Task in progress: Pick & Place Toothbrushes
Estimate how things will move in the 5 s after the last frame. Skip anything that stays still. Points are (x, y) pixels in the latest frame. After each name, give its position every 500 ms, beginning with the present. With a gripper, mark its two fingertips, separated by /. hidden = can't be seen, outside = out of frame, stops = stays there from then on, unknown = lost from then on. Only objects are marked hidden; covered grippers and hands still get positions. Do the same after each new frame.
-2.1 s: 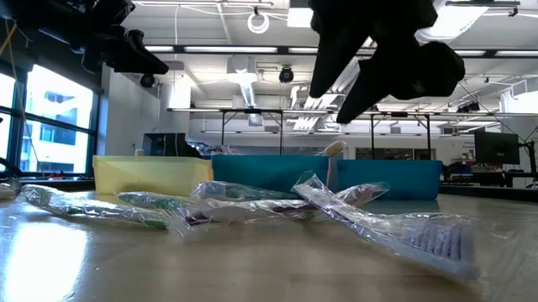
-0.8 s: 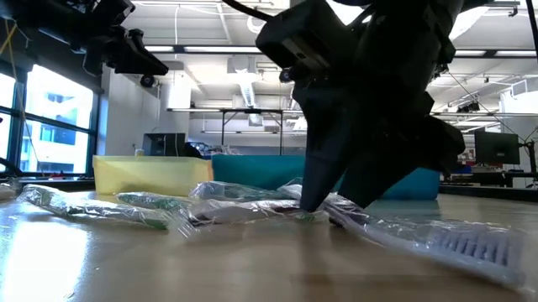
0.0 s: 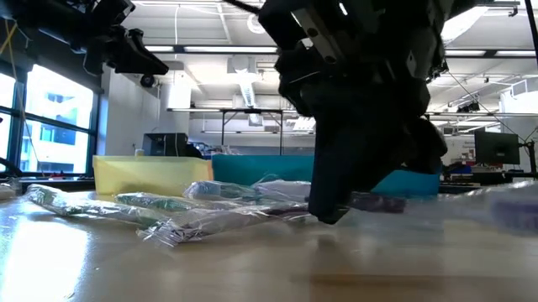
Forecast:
wrapped light purple toothbrush: (399, 204) (377, 74) (357, 35) (346, 81) (363, 119) (370, 144) (372, 162) hidden hidden hidden hidden
robot's left gripper: (168, 70)/(166, 71) (168, 70)/(166, 71) (166, 74)/(164, 75) (165, 75)/(164, 76) (165, 76)/(164, 77) (165, 76)/(164, 77) (165, 77)/(163, 79) stops
robot's right gripper: (312, 208)/(315, 210) (297, 94)/(299, 97) (319, 31)/(321, 32) (338, 79)/(339, 80) (351, 118)/(352, 118) (353, 138)/(354, 138) (362, 159)/(364, 159) (354, 156)/(363, 157) (322, 109)/(326, 115) (302, 83)/(305, 91) (290, 62)/(292, 70)

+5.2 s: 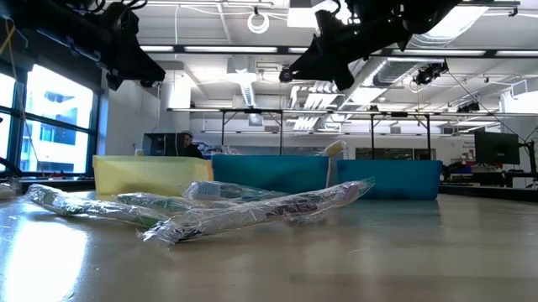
wrapped dark purple and white toothbrush: (256, 212) (256, 212) (256, 212) (256, 212) (256, 212) (256, 212) (256, 212) (256, 212) (256, 212) (269, 214) (277, 213)
robot's left gripper: (164, 78)/(164, 74) (164, 74)/(164, 70) (164, 74)/(163, 70) (166, 66)/(165, 61) (169, 58)/(168, 54) (169, 65)/(169, 62) (162, 80)/(162, 76) (154, 92)/(153, 88) (154, 92)/(153, 89) (150, 97)/(149, 94) (150, 97)/(149, 94)
robot's right gripper: (292, 68)/(295, 74) (288, 61)/(291, 70) (277, 32)/(280, 42) outside outside (310, 22)/(307, 32) (319, 75)/(310, 90) (332, 144)/(317, 151) (337, 158)/(321, 163) (335, 194)/(321, 192) (344, 215)/(329, 209)

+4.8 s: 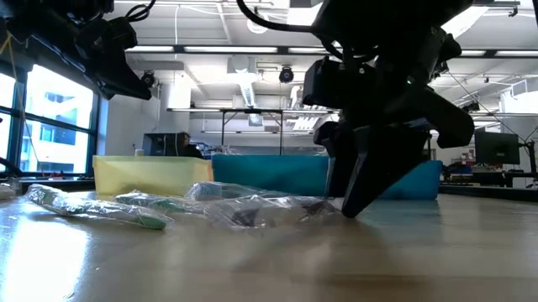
wrapped dark purple and white toothbrush: (277, 213) (277, 213) (277, 213) (275, 208) (271, 182) (272, 93) (295, 52) (316, 43) (334, 81) (350, 112) (364, 133)
wrapped blue toothbrush: (244, 194) (244, 194) (244, 194) (239, 193) (221, 191) stops
wrapped green and white toothbrush: (185, 204) (185, 204) (185, 204) (180, 204) (169, 202) stops
robot's left gripper: (150, 97)/(149, 94) (150, 97)/(149, 94) (150, 97)/(149, 94) (150, 97)/(149, 94) (150, 97)/(149, 94) (150, 97)/(149, 94) (150, 98)/(149, 95) (149, 102)/(150, 100) (146, 105)/(148, 104) (138, 105)/(140, 105) (136, 104)/(139, 105)
robot's right gripper: (345, 215)/(330, 210) (345, 215)/(330, 210) (345, 215)/(330, 210) (340, 214)/(335, 212) (340, 211)/(340, 211) (324, 112)/(323, 112) (333, 47)/(333, 47) (339, 62)/(340, 62) (361, 100)/(361, 100) (369, 111)/(370, 112) (370, 117)/(371, 117)

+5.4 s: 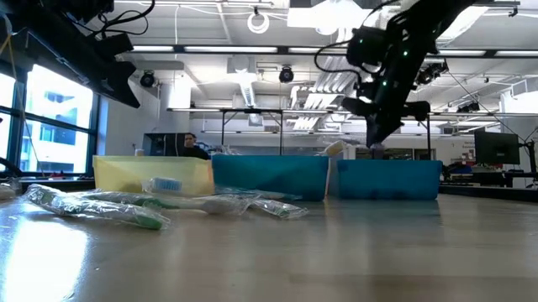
robot's left gripper: (136, 104)/(138, 105) (136, 104)/(138, 105) (136, 105)/(139, 105) (136, 105)/(139, 105) (138, 105)/(141, 105) (140, 105)/(143, 105) (149, 101)/(150, 100) (154, 87)/(154, 86) (165, 103)/(164, 101) (178, 97)/(178, 92) (180, 93)/(179, 89)
robot's right gripper: (371, 144)/(371, 144) (393, 160)/(394, 160) (389, 160)/(396, 159) (387, 160)/(396, 159) (373, 156)/(379, 156) (350, 110)/(350, 110) (329, 75)/(329, 76) (330, 60)/(330, 60) (328, 65)/(328, 66) (329, 73)/(329, 73) (329, 74)/(329, 74)

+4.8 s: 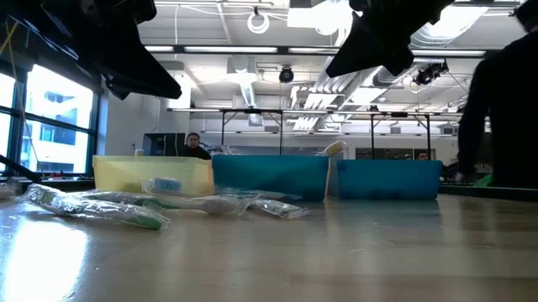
wrapped blue toothbrush: (221, 191) (221, 191) (221, 191) (221, 191) (221, 191) (222, 194) (224, 195) (225, 195) (228, 195) (233, 195) (237, 156)
robot's left gripper: (180, 93)/(179, 89) (180, 98)/(178, 93) (185, 100)/(183, 93) (196, 111)/(198, 105) (215, 120)/(217, 115) (203, 174)/(205, 175) (206, 180)/(208, 180) (204, 196)/(205, 199) (207, 205)/(207, 208) (209, 206)/(209, 207) (212, 186)/(212, 186)

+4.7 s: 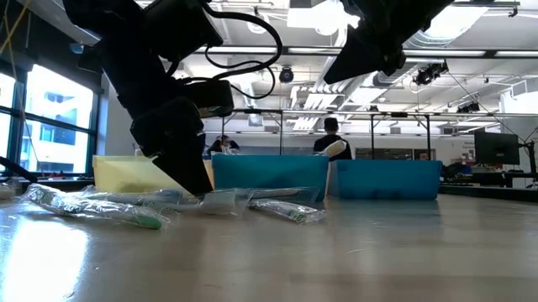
wrapped blue toothbrush: (234, 195) (239, 130) (216, 75) (178, 74) (164, 107) (165, 139) hidden hidden hidden hidden hidden
robot's left gripper: (209, 206)/(209, 207) (220, 156)/(220, 156) (210, 73)/(210, 73) (166, 75)/(166, 75) (153, 103)/(154, 104) (160, 134)/(161, 135) (159, 165)/(160, 166) (158, 170)/(162, 174) (161, 173)/(168, 177) (168, 170)/(173, 174) (174, 165)/(179, 168)
robot's right gripper: (327, 81)/(327, 81) (330, 80)/(330, 80) (331, 81)/(331, 82) (333, 83)/(333, 83) stops

